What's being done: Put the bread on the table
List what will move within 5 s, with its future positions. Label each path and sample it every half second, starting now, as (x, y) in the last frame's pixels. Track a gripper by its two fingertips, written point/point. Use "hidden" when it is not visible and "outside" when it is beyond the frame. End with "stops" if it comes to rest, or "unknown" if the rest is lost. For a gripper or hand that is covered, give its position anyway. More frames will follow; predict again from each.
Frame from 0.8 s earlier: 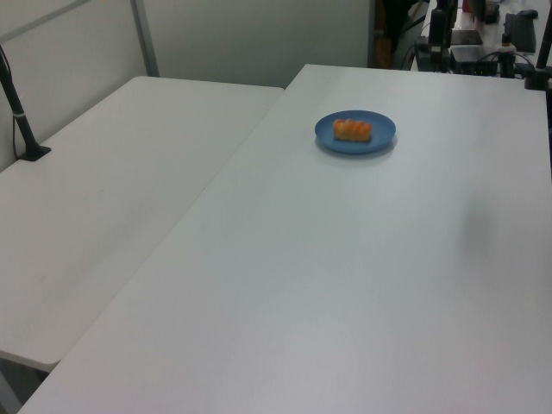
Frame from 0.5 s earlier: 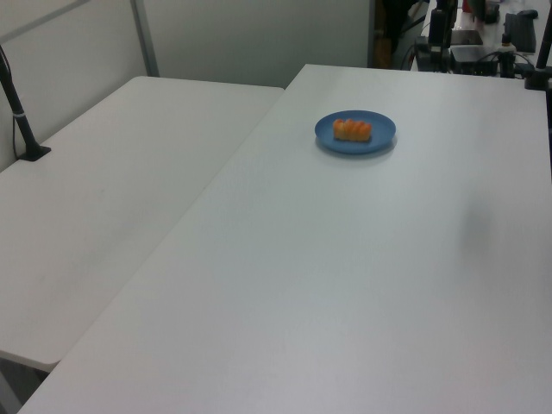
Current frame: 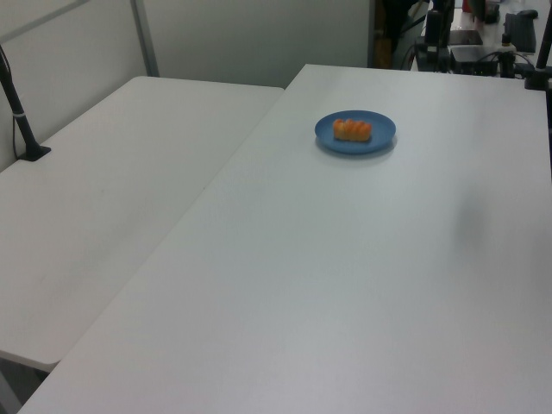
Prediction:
bread roll: (352, 130) (352, 130) (352, 130) (352, 130) (352, 130) (351, 129) (347, 113) (330, 111) (307, 141) (294, 218) (288, 283)
gripper: (441, 48)/(432, 63) (404, 57)/(391, 71) (381, 81)/(368, 94) (364, 110)/(351, 124) (357, 120)/(345, 135) (353, 128)/(346, 135) (345, 111)/(340, 117) (339, 89)/(333, 95) (303, 137)/(294, 144) (293, 217)/(285, 228) (289, 284)/(281, 297)

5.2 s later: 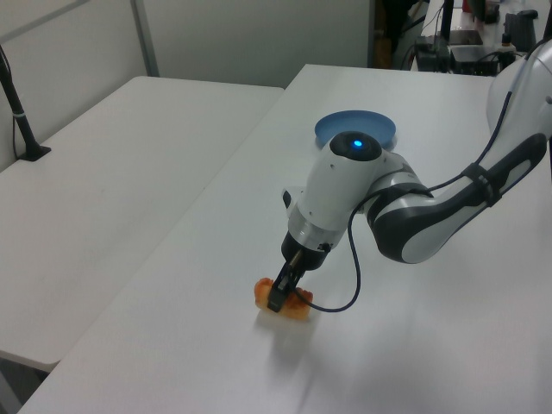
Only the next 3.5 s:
gripper: (283, 295)/(274, 309) (288, 288)/(271, 317) (282, 246)/(261, 274) (300, 149)/(280, 172) (349, 91)/(335, 111) (412, 54)/(405, 72) (444, 53)/(437, 70) (446, 55)/(439, 72)

